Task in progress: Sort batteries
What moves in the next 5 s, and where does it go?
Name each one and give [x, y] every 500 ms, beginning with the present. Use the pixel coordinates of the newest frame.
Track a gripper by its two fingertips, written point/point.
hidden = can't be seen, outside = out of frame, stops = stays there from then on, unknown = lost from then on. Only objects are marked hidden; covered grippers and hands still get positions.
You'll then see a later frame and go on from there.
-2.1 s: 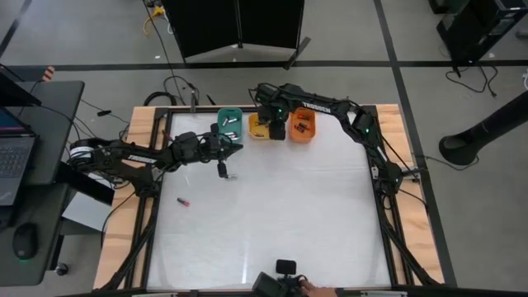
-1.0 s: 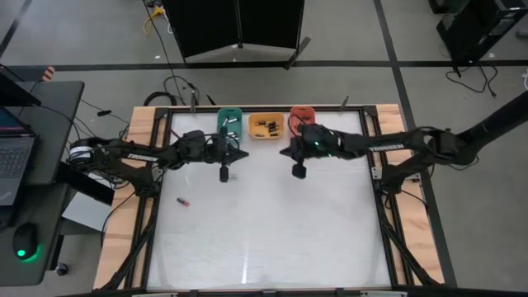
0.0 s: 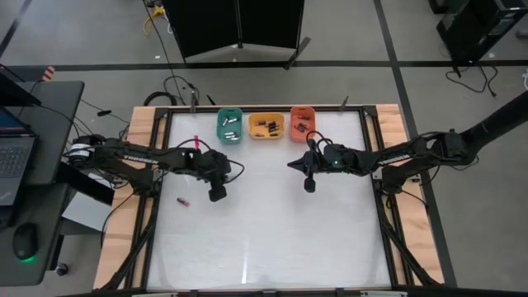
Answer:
robot's left gripper: [226, 178]/[227, 181] [233, 177]/[234, 184] [231, 173]/[232, 180] [230, 175]/[232, 180] [233, 173]/[233, 175] [234, 141]/[235, 143] [227, 129]/[228, 130] [230, 127]/[231, 129] [231, 124]/[233, 125] stops

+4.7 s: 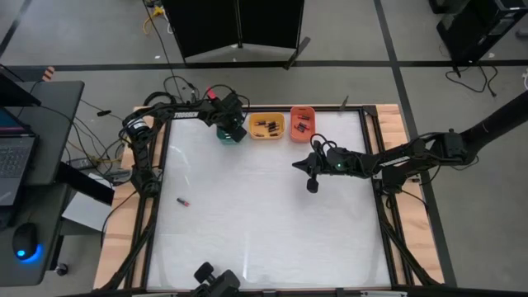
red and black battery: [183, 202] [183, 202] [183, 202] [183, 202] hidden hidden hidden hidden hidden hidden [252, 172]
robot's left gripper: [232, 127]/[233, 128] [233, 119]/[237, 123] [238, 122]/[238, 122] [210, 176]/[210, 177] [178, 197]/[179, 199] [180, 199]/[180, 206] [181, 197]/[182, 205] [183, 205]/[183, 208] [217, 214]/[217, 216] [236, 183]/[237, 185] [255, 173]/[255, 175]
robot's right gripper: [292, 166]/[293, 165] [292, 165]/[292, 164] [287, 165]/[287, 165] [278, 174]/[278, 174] [276, 174]/[276, 174] [276, 175]/[276, 175] [276, 175]/[276, 175] [276, 175]/[276, 175] [277, 176]/[277, 176] [275, 177]/[275, 177] [264, 177]/[264, 174]

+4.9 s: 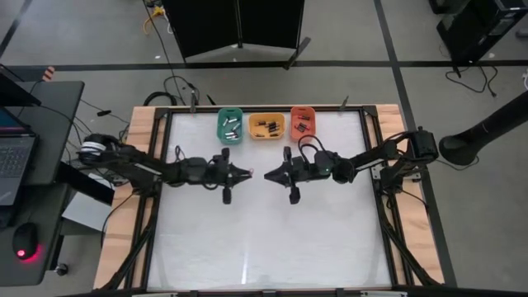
red and black battery: [250, 172] [258, 171] [266, 170] [271, 162] [272, 152] hidden hidden hidden hidden hidden hidden
robot's left gripper: [251, 174]/[251, 177] [264, 167]/[264, 170] [271, 168]/[271, 171] [271, 166]/[271, 170] [269, 159]/[270, 165] stops
robot's right gripper: [265, 177]/[265, 176] [263, 172]/[264, 163] [264, 169]/[264, 164] [264, 166]/[264, 163] [276, 138]/[277, 135] [291, 116]/[293, 114] [296, 120]/[297, 118] [298, 122]/[299, 119] [298, 124]/[301, 119] [298, 128]/[298, 126] [298, 126]/[301, 120]

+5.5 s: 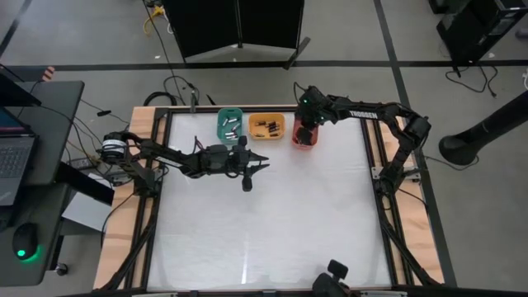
robot's left gripper: [269, 159]/[270, 164] [269, 158]/[270, 164] [269, 158]/[270, 164] [269, 158]/[269, 164] [266, 163]/[266, 164] [262, 158]/[262, 158] [252, 157]/[252, 157] [223, 153]/[223, 153] [216, 158]/[216, 158] [208, 160]/[208, 160] [207, 162]/[207, 162]
robot's right gripper: [302, 125]/[302, 125] [298, 124]/[299, 123] [293, 119]/[294, 119] [293, 115]/[293, 115] [289, 129]/[289, 128] [299, 143]/[299, 142] [308, 152]/[309, 152] [314, 158]/[314, 158] [320, 167]/[321, 167] [327, 170]/[327, 169] [328, 168]/[328, 167]

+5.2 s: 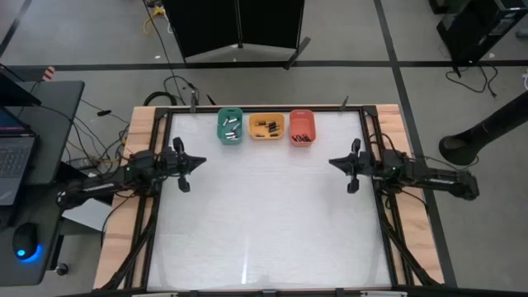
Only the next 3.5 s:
robot's right gripper: [329, 162]/[329, 162] [329, 157]/[329, 157] [331, 148]/[331, 147] stops

